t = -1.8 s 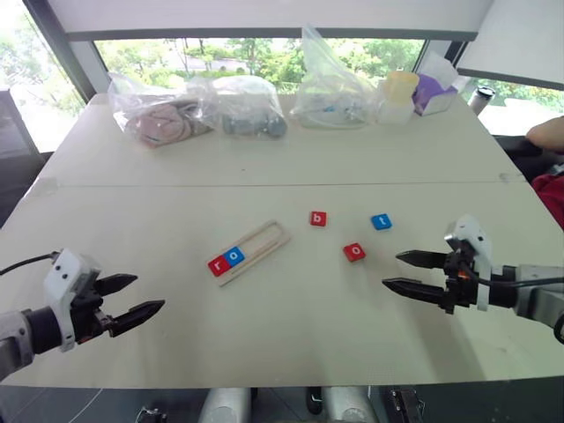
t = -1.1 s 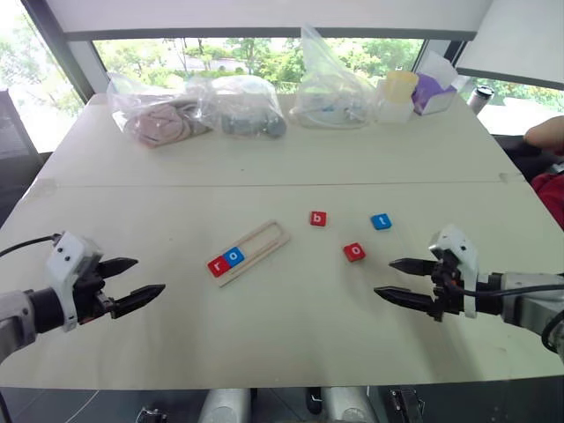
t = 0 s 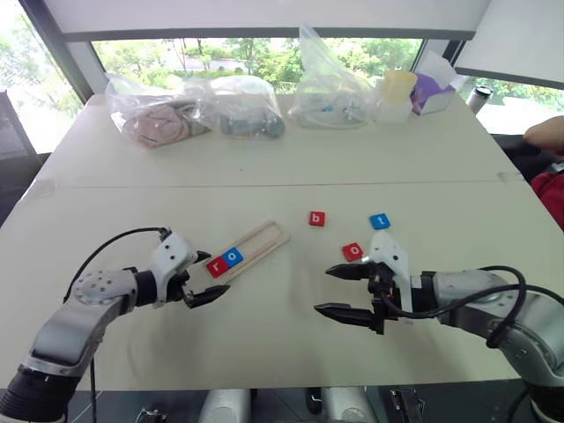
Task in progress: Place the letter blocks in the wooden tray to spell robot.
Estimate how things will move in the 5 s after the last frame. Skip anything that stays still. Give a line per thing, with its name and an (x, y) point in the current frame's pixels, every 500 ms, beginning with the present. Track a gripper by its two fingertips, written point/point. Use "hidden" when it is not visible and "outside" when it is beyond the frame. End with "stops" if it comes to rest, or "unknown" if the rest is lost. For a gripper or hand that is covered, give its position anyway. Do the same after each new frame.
wooden tray: (248, 253) (250, 255) (259, 259) (268, 264) (270, 266) (268, 266) stops
red letter r block: (217, 266) (219, 267) (224, 265) (233, 265) (235, 265) (234, 265) stops
blue letter o block: (232, 257) (235, 258) (242, 259) (252, 262) (253, 263) (252, 263) stops
red letter b block: (316, 219) (317, 219) (318, 219) (317, 219) (312, 219) (311, 219) (303, 219) (348, 207) (363, 221) (367, 242) (372, 252)
red letter o block: (352, 252) (353, 253) (353, 253) (352, 252) (349, 251) (347, 251) stops
blue letter t block: (380, 221) (380, 222) (381, 222) (379, 222) hidden (374, 219) (367, 218) hidden hidden (367, 218) (370, 219)
left gripper: (211, 256)/(231, 286) (215, 257)/(233, 284) (223, 252)/(233, 283) (234, 250)/(237, 286) (227, 247)/(227, 285) (215, 225)/(224, 264) (212, 213)/(229, 250) (228, 214)/(244, 251) (233, 216)/(244, 256) (234, 219)/(240, 261) (231, 224)/(237, 267)
right gripper: (324, 272)/(314, 307) (328, 268)/(316, 301) (335, 263)/(321, 295) (341, 255)/(323, 284) (344, 226)/(319, 247) (326, 213)/(303, 225) (309, 213)/(290, 219) (353, 202)/(336, 207) (379, 211)/(357, 223) (397, 225)/(368, 247) (387, 234)/(358, 259)

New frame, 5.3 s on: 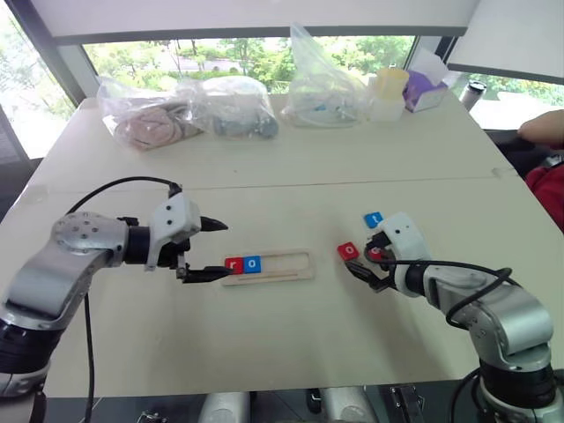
red letter b block: (375, 253) (375, 252) (374, 247) (337, 238) (277, 244) (270, 256) (270, 258) (267, 260) (271, 268) stops
left gripper: (228, 227)/(234, 271) (231, 224)/(236, 265) (232, 225)/(238, 266) (221, 238)/(226, 280) (203, 254)/(209, 298) (204, 250)/(214, 293) (209, 243)/(220, 286) (210, 242)/(223, 283) stops
right gripper: (371, 238)/(344, 262) (383, 246)/(359, 266) (383, 243)/(364, 256) (344, 232)/(333, 246) (279, 233)/(278, 254) (270, 245)/(271, 265) (270, 247)/(271, 267) (267, 249)/(268, 269) (265, 241)/(269, 278) (271, 228)/(272, 265) (273, 217)/(269, 253)

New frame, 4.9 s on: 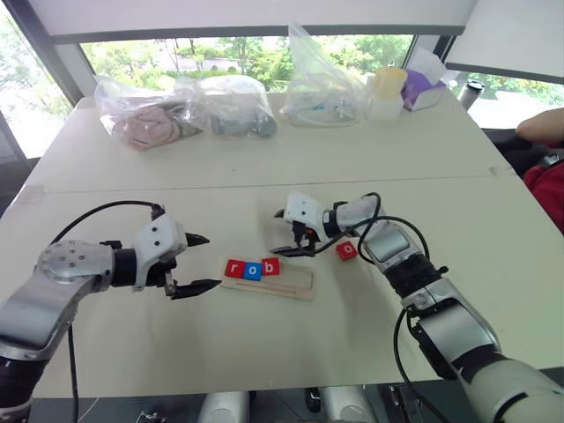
wooden tray: (268, 278) (268, 278) (268, 279) (268, 279) (268, 279) (275, 274) (282, 268) (273, 268) stops
red letter r block: (234, 269) (234, 269) (235, 269) (235, 269) (235, 269) (243, 263) (250, 258) (240, 258) stops
blue letter o block: (252, 271) (252, 271) (252, 271) (252, 271) (252, 271) (259, 266) (266, 261) (257, 261) stops
red letter b block: (271, 267) (270, 271) (270, 275) (270, 275) (270, 275) (276, 270) (282, 265) (274, 265) stops
red letter o block: (347, 251) (347, 251) (347, 251) (346, 250) (346, 250) (348, 251) (350, 251) (340, 247) (339, 247) (326, 236) (299, 264)
left gripper: (211, 241)/(222, 281) (213, 242)/(226, 282) (219, 241)/(231, 279) (254, 245)/(261, 289) (249, 254)/(249, 297) (259, 248)/(261, 290) (269, 242)/(273, 284) (225, 220)/(235, 263) (178, 232)/(192, 271) (171, 252)/(182, 295) (194, 243)/(202, 288)
right gripper: (274, 216)/(270, 251) (269, 223)/(267, 259) (269, 224)/(267, 260) (345, 197)/(322, 224) (386, 219)/(354, 239) (378, 226)/(348, 249) (370, 233)/(342, 258) (359, 225)/(355, 261) (341, 233)/(346, 260) (330, 228)/(328, 247) (303, 255)/(299, 275)

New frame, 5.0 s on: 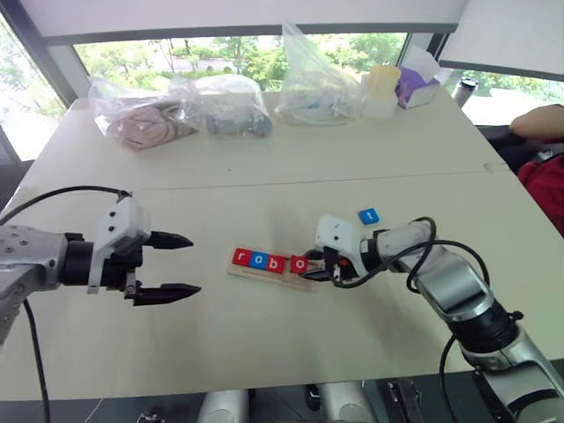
blue letter t block: (368, 216) (368, 216) (368, 216) (371, 217) (372, 217) (376, 217) (379, 236) (382, 251) (385, 258) (384, 257) (379, 253)
left gripper: (194, 243)/(202, 288) (200, 249)/(210, 291) (201, 246)/(212, 288) (217, 232)/(230, 272) (232, 223)/(246, 261) (243, 215)/(260, 253) (260, 218)/(277, 256) (271, 233)/(286, 275) (275, 241)/(285, 288) (274, 247)/(282, 293) (271, 247)/(281, 291)
right gripper: (303, 255)/(299, 275) (300, 256)/(295, 276) (297, 234)/(289, 268) (357, 214)/(341, 246) (377, 210)/(359, 236) (384, 213)/(365, 231) (392, 228)/(370, 242) (405, 235)/(377, 244) (411, 227)/(380, 246) (393, 237)/(382, 265) (383, 244)/(377, 262)

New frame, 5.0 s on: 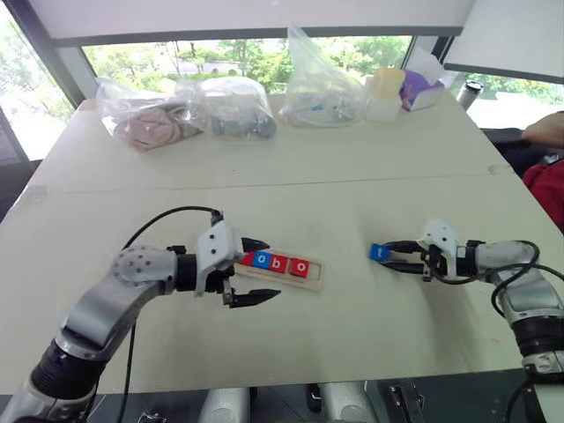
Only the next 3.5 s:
blue letter t block: (379, 253) (331, 263) (320, 270) (314, 272) (313, 270) (312, 269) (309, 273) (309, 275)
left gripper: (271, 247)/(281, 291) (249, 256)/(262, 299) (249, 257)/(262, 301) (252, 255)/(266, 298) (253, 251)/(266, 294) (252, 249)/(266, 291) (248, 252)/(264, 293) (227, 259)/(243, 296)
right gripper: (383, 244)/(377, 262) (335, 254)/(331, 274) (323, 260)/(320, 281) (319, 254)/(314, 277) (322, 233)/(311, 262) (328, 218)/(313, 250) (323, 227)/(311, 263) (345, 209)/(325, 239)

